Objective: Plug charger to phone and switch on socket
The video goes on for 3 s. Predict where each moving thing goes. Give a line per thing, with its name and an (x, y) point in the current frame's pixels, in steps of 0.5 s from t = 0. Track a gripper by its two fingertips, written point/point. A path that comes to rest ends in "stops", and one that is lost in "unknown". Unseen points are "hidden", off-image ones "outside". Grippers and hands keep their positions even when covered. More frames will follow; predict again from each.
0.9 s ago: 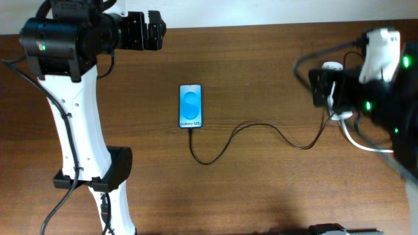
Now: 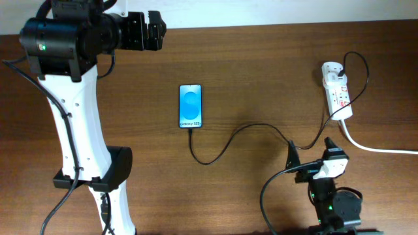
robot's left gripper: (126, 28)/(164, 29) (126, 28)/(164, 29) (131, 35)/(167, 35) (117, 107)/(154, 109) (99, 138)/(136, 136) (97, 148)/(134, 145) (101, 151)/(137, 149)

